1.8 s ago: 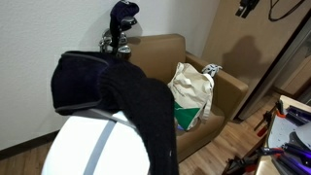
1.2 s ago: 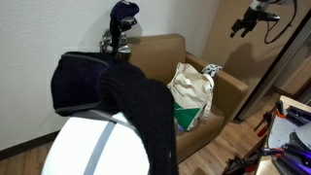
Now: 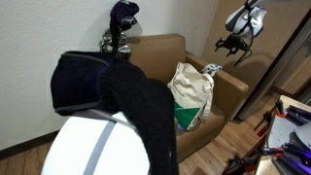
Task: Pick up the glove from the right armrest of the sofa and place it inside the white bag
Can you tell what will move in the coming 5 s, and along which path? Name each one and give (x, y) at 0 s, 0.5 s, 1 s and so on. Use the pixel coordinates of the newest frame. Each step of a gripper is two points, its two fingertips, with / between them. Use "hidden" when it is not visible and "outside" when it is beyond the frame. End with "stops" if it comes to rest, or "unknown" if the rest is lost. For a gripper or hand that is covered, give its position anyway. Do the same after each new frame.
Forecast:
gripper: (226, 56)/(216, 51) (228, 58)/(218, 53) (231, 67)/(220, 63) (225, 71)/(214, 66) (224, 69)/(216, 65) (222, 68)/(219, 67) (221, 67)/(220, 67) (223, 68)/(217, 65) (223, 69)/(214, 64) (220, 69)/(214, 65) (218, 68)/(216, 67)

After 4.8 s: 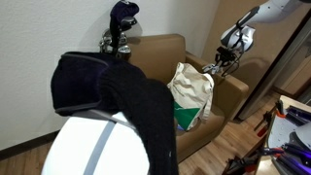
white and black golf glove: (212, 69) (212, 67) (210, 60) (216, 55) (225, 64) (223, 73) (217, 75) (206, 80) hidden hidden hidden
gripper: (218, 68)/(215, 66) (218, 65)/(217, 65) (212, 56)/(212, 56) (219, 45)/(218, 45) (231, 60)/(230, 60) (227, 68)/(226, 68) (216, 70)/(215, 70) (201, 75)/(201, 75) (195, 83)/(195, 84) (198, 80)/(194, 83) (209, 64)/(200, 69)

